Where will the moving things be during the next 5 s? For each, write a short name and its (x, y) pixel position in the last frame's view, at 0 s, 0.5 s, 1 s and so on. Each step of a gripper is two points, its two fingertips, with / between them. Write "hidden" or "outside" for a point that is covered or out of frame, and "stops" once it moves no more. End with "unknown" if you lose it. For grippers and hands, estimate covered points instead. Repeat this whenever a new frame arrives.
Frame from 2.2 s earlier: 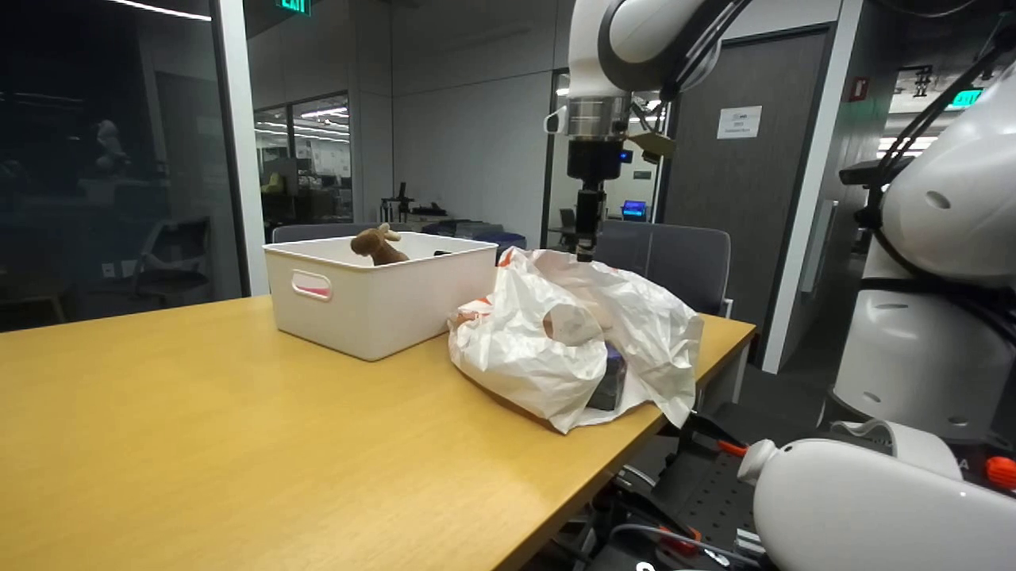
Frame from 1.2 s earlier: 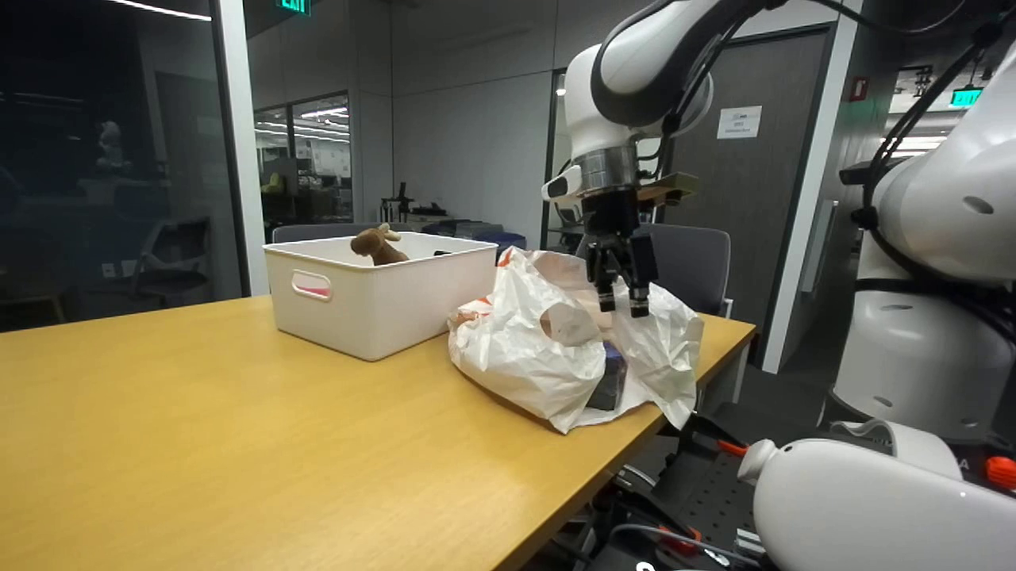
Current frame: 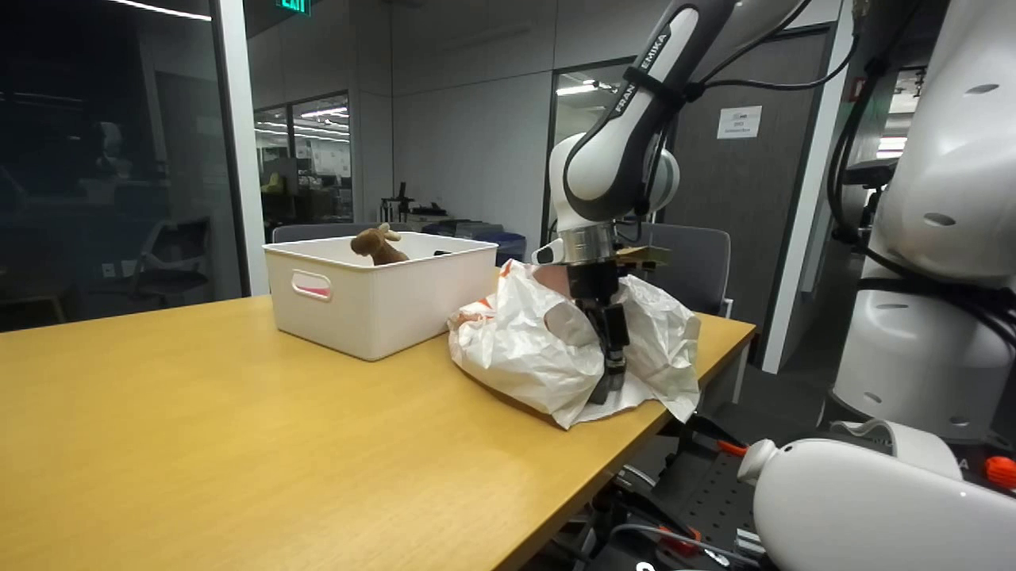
dark grey rectangular block: (600, 382) (594, 379) (592, 374) (590, 367) (584, 360) (580, 356) (578, 352) (578, 351) (576, 351) (581, 347) (590, 333)
gripper: (595, 360)/(616, 373) (591, 353)/(609, 372) (588, 347)/(603, 369) (592, 343)/(603, 371) (592, 348)/(597, 362) (590, 345)/(594, 360) (574, 321)/(583, 349) (564, 332)/(574, 355) (567, 348)/(575, 364) (574, 345)/(581, 357) (613, 337)/(624, 337)

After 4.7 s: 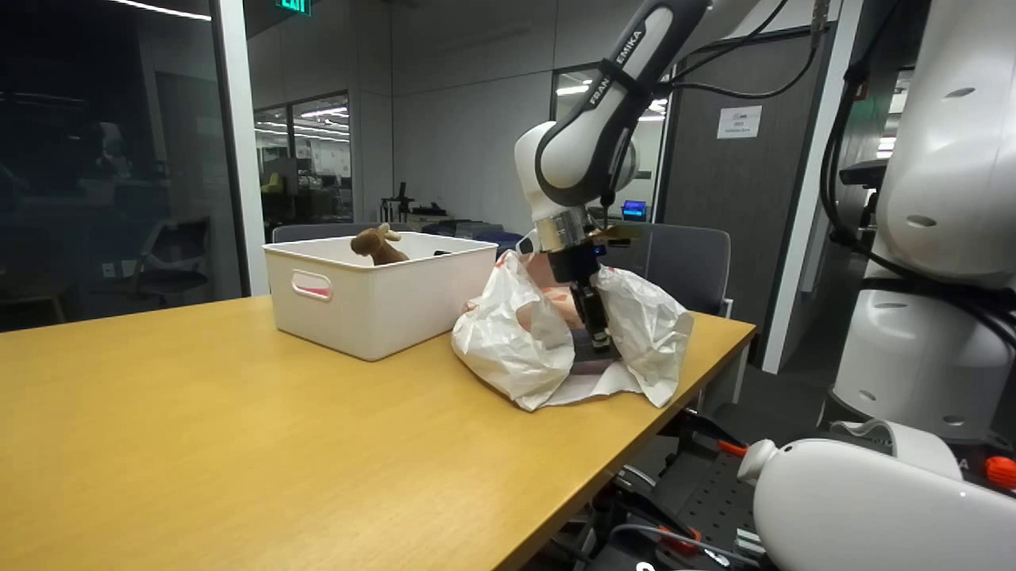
dark grey rectangular block: (586, 344) (593, 323) (600, 303) (600, 281) (583, 249) (567, 218) (543, 204) (490, 196) (438, 187) hidden hidden
gripper: (596, 343)/(603, 352) (604, 330)/(617, 325) (587, 307)/(601, 297) (628, 293)/(633, 283) (602, 255)/(596, 251) (598, 217)/(588, 224) (568, 191)/(557, 209) (510, 170)/(498, 192) (460, 181)/(447, 203) (456, 177)/(435, 211) (475, 198)/(450, 229)

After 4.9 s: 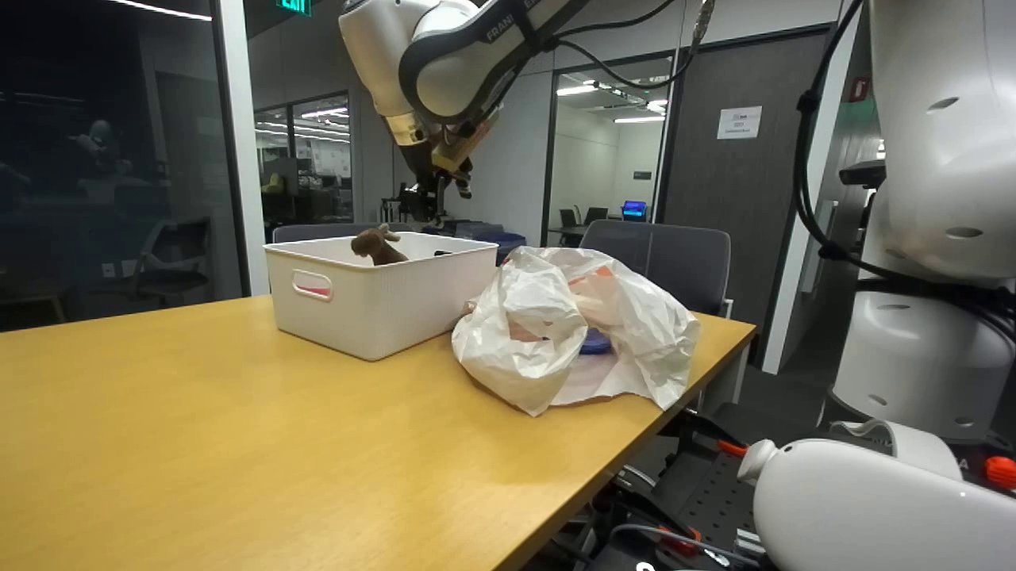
blue sponge: (581, 341) (581, 341) (581, 341) (581, 341) (580, 341) (580, 341) (578, 340) (577, 338) (576, 336) (579, 335) (607, 328)
gripper: (465, 196)/(441, 228) (545, 199)/(518, 228) (615, 250)/(600, 269) (608, 305)/(598, 315) (592, 326)/(578, 340) (575, 321)/(555, 342) (579, 337)/(556, 359) (573, 339)/(558, 355) (566, 336)/(562, 341) (573, 338)/(571, 340) (611, 330)/(610, 331)

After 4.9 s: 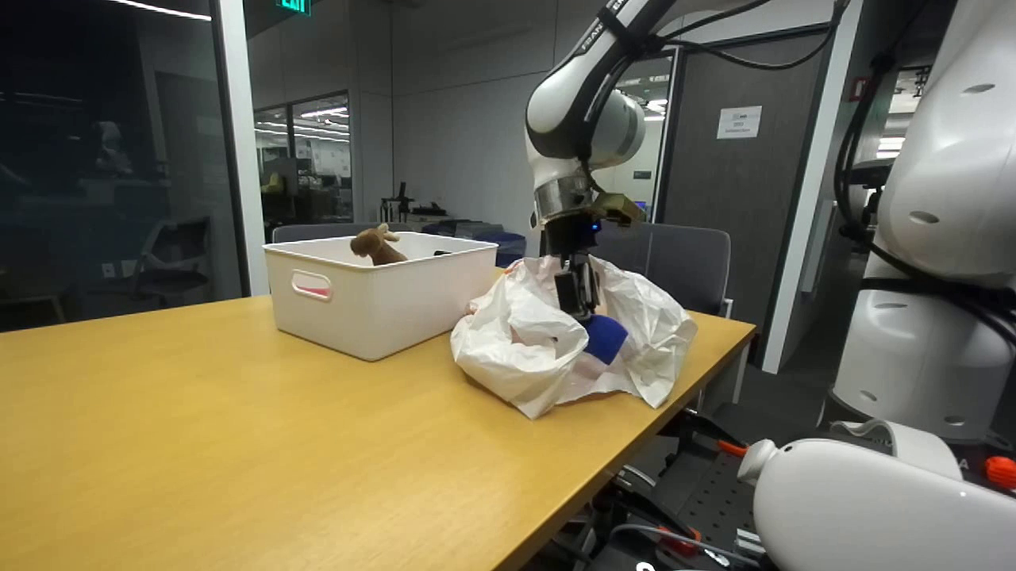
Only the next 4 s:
blue sponge: (595, 335) (638, 308) (619, 244) (563, 217) (502, 197) (443, 182) (415, 239) (408, 254) (408, 254)
gripper: (591, 335)/(589, 336) (647, 309)/(645, 310) (623, 242)/(620, 243) (548, 198)/(545, 199) (481, 185)/(480, 188) (444, 181)/(443, 184) (410, 190)/(405, 206) (426, 195)/(410, 217) (482, 186)/(464, 198)

